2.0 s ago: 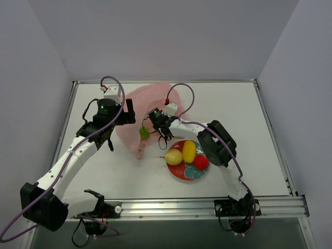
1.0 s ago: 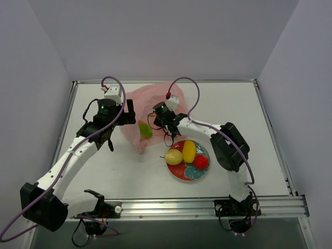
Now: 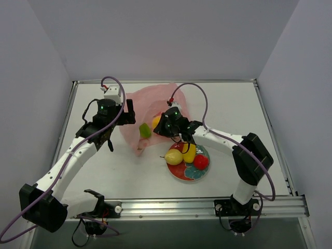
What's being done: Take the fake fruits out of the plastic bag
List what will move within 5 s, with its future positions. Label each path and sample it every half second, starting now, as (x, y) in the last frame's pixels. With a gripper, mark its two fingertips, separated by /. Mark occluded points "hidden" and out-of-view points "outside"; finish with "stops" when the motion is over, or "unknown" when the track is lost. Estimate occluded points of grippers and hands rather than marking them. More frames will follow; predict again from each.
orange-yellow fake peach with leaf: (159, 123) (172, 135) (188, 149) (187, 163) (186, 169) stops
robot's left gripper: (119, 112)/(136, 112) (119, 113)/(136, 112) (118, 113)/(135, 113) (118, 113)/(135, 114) (118, 114)/(135, 114) (119, 114)/(136, 115) (118, 114)/(136, 115) (118, 115)/(135, 115) (114, 114)/(131, 113) stops
robot's right gripper: (154, 131)/(154, 131) (167, 143)/(167, 143) (182, 156)/(182, 156) (182, 173)/(182, 173) (181, 179)/(181, 179) (182, 180)/(183, 180) (176, 171)/(181, 172) (158, 135)/(172, 134) (143, 133)/(156, 129) (138, 135)/(147, 132) (145, 134)/(150, 132)

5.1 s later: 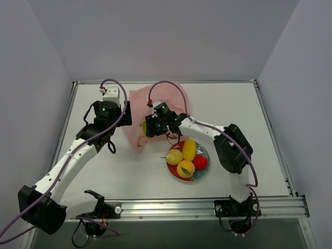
green fake starfruit: (147, 128) (163, 136) (185, 145) (195, 150) (196, 155) stops
robot's left gripper: (112, 113)/(130, 113) (112, 113)/(129, 113) (112, 114)/(130, 113) (113, 114)/(131, 114) (113, 114)/(131, 114) (113, 114)/(131, 114) (114, 114)/(132, 114) (114, 114)/(132, 114) (114, 115)/(132, 116) (108, 124)/(127, 126) (105, 127)/(124, 130)
robot's right gripper: (147, 134)/(151, 133) (162, 144)/(167, 142) (183, 153)/(188, 152) (193, 158)/(199, 157) (194, 162)/(199, 162) (194, 163)/(200, 163) (192, 163)/(201, 163) (188, 158)/(205, 157) (187, 139)/(207, 140) (193, 126)/(214, 126) (204, 118)/(224, 121)

